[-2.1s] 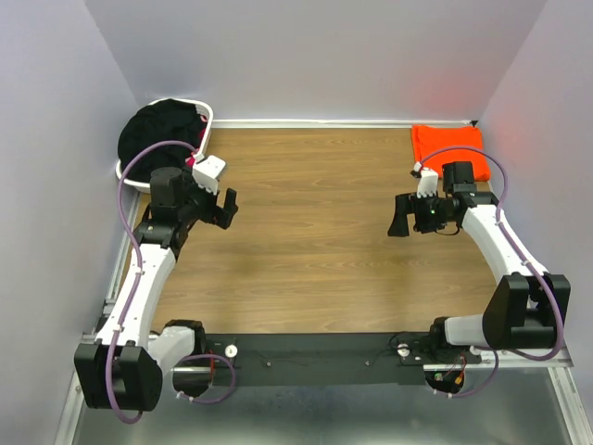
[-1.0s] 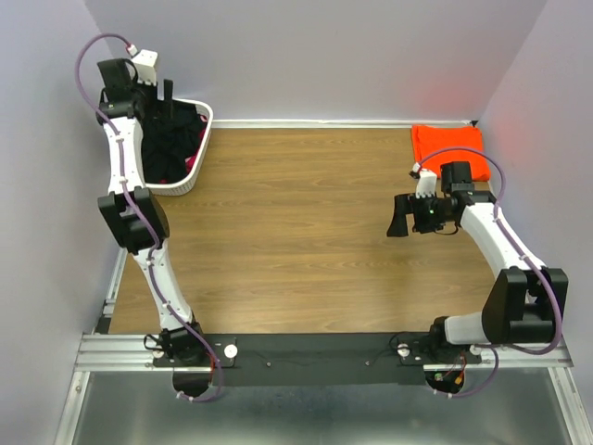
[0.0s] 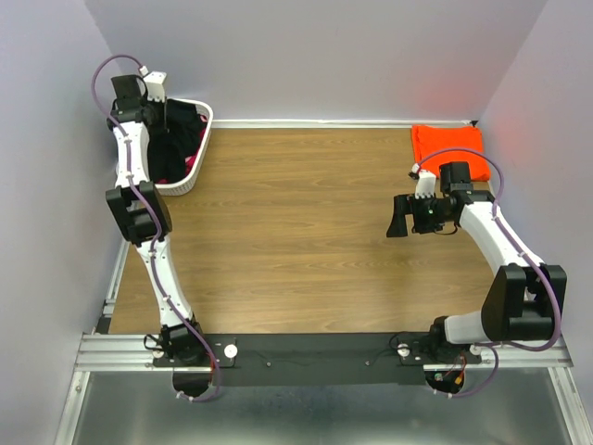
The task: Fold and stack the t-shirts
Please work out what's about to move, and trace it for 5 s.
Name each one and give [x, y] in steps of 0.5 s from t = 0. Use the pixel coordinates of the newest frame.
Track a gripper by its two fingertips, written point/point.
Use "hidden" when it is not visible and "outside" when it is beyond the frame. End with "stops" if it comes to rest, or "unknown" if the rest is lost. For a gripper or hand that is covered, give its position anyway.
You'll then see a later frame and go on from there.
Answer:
black t-shirt: [161, 138] [221, 167] [280, 197] [301, 218] [295, 234] [289, 249] [289, 249] [289, 249] [289, 249] [292, 243] [280, 235]
robot's left gripper: [164, 124]/[164, 124] [215, 23]/[215, 23] [250, 17]/[250, 17] [219, 176]/[232, 182] [280, 182]/[288, 205] [353, 232]/[347, 256] [344, 234]/[344, 234] [314, 162]/[314, 177] [348, 241]/[341, 253] [307, 176]/[307, 176] [248, 153]/[248, 153]
robot's right gripper: [388, 234]/[411, 231] [388, 234]/[411, 231] [391, 231]/[415, 228] [390, 232]/[414, 229] [385, 251]/[404, 249] [403, 245]/[419, 249] [404, 256]/[419, 261] [388, 257]/[402, 260] [390, 259]/[404, 262] [382, 258]/[396, 261] [360, 275]/[374, 277]

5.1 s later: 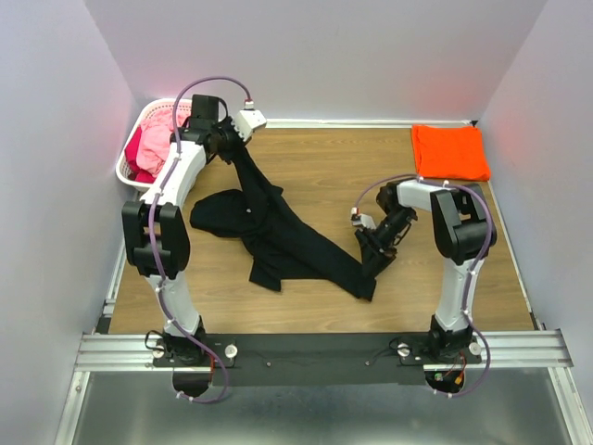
black t-shirt: [276, 233] [293, 222] [310, 215] [311, 218] [311, 218] [311, 218] [309, 219] [304, 221] stops
robot's left gripper: [241, 150]/[241, 150] [247, 143]/[247, 143] [230, 191]/[230, 191] [230, 205]/[230, 205] [229, 199]/[229, 199] [229, 199]/[229, 199] [230, 187]/[230, 187] [214, 253]/[213, 269] [204, 232]/[210, 242] [216, 228]/[224, 236] [223, 224]/[226, 228]
robot's right gripper: [363, 276]/[370, 277] [384, 224]/[384, 224] [401, 240]/[408, 239] [408, 227]/[413, 224] [407, 250]/[414, 243] [405, 254]/[413, 245] [412, 248]/[412, 248] stops

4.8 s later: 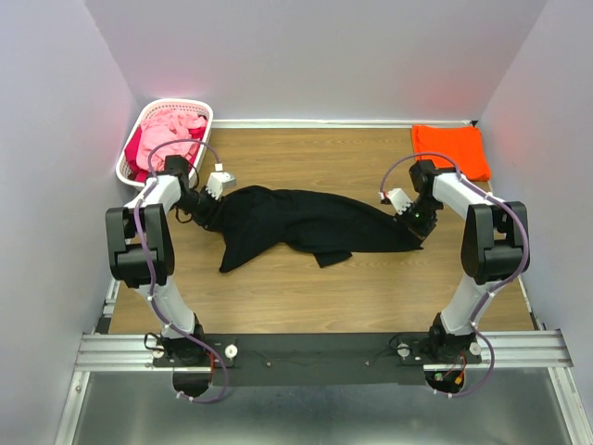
black t-shirt: [304, 222] [304, 222] [304, 222] [304, 217] [303, 191] [310, 166] [324, 141] [320, 33] [301, 128] [308, 157] [312, 183]
robot's left gripper: [220, 224]/[225, 229] [225, 228]/[228, 231] [227, 235]/[227, 235] [211, 171]/[211, 171] [150, 112]/[150, 112] [134, 64]/[134, 64] outside outside [193, 105]/[193, 105] [196, 160]/[196, 160] [213, 263]/[213, 263]
robot's right gripper: [416, 247]/[416, 247] [416, 247]/[416, 247] [416, 247]/[416, 247] [426, 214]/[426, 214] [446, 156]/[446, 156] [484, 93]/[484, 93] [466, 51]/[466, 51] outside [425, 102]/[425, 102] [434, 133]/[434, 133] [428, 233]/[428, 233]

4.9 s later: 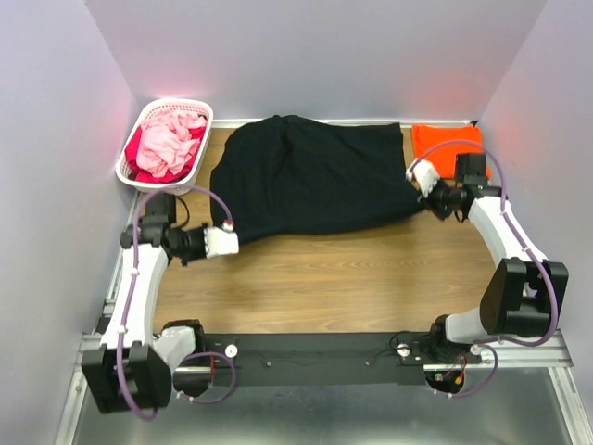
black t-shirt: [311, 178] [312, 196] stops
robot's left gripper: [210, 250]/[210, 250] [224, 260]/[221, 270] [243, 242]/[243, 247] [255, 249]/[255, 252] [271, 263]/[271, 267] [259, 248]/[260, 260] [259, 254]/[260, 263] [262, 257]/[263, 259] [266, 258]/[266, 260] [257, 250]/[260, 260] [263, 257]/[264, 260]
robot's right gripper: [428, 208]/[428, 208] [429, 259]/[439, 236] [421, 240]/[426, 235] [421, 250]/[425, 247] stops

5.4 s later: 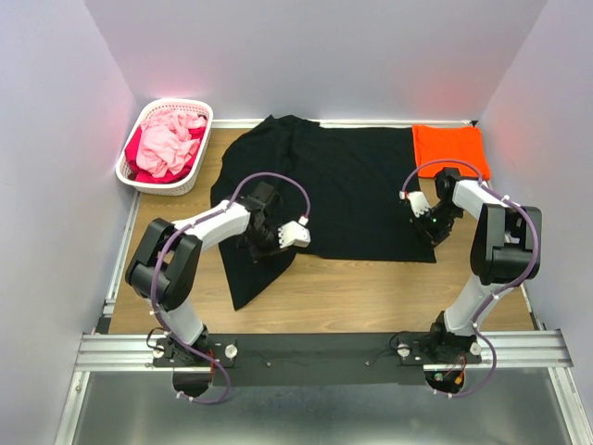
black t-shirt: [312, 197] [312, 199] [312, 199] [312, 199] [310, 210] [308, 218] [307, 225] [305, 232] [305, 234] [305, 235] [307, 244]
robot's left gripper: [270, 264]/[270, 264] [296, 284]/[295, 289] [243, 216]/[246, 224] [226, 223]/[228, 225] [216, 243]/[217, 244] [215, 213]/[217, 217] [222, 224]/[224, 227] [219, 245]/[221, 249] [240, 150]/[249, 163] [243, 179]/[251, 188] [243, 212]/[248, 218]
robot's right gripper: [423, 254]/[426, 252] [423, 254]/[426, 252] [437, 231]/[445, 226] [423, 238]/[428, 236] [430, 256]/[434, 254] [426, 224]/[430, 221] [421, 244]/[424, 242] [435, 260]/[439, 257] [417, 171]/[429, 166] [387, 196]/[395, 193] [398, 213]/[405, 209]

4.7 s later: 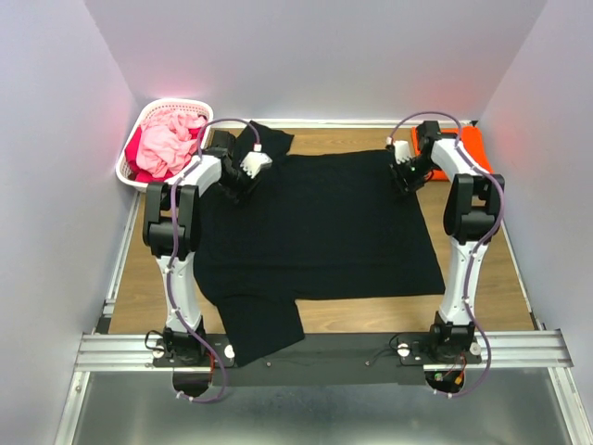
black t-shirt: [305, 235] [309, 250] stops
robot's left gripper: [241, 196]/[248, 204] [244, 221]/[250, 230] [248, 130]/[259, 141] [248, 150]/[260, 159] [245, 151]/[257, 161] [240, 152]/[252, 160] [239, 152]/[249, 159] [241, 154]/[247, 158] [241, 154]/[247, 158] [241, 154]/[247, 157] [244, 151]/[244, 151]
robot's right gripper: [392, 202]/[399, 199] [400, 220]/[410, 214] [393, 164]/[407, 159] [393, 165]/[407, 162] [398, 163]/[410, 161] [404, 162]/[404, 162] [404, 162]/[404, 162] [398, 163]/[411, 160] [401, 164]/[415, 162] [404, 167]/[412, 166] [408, 166]/[408, 166]

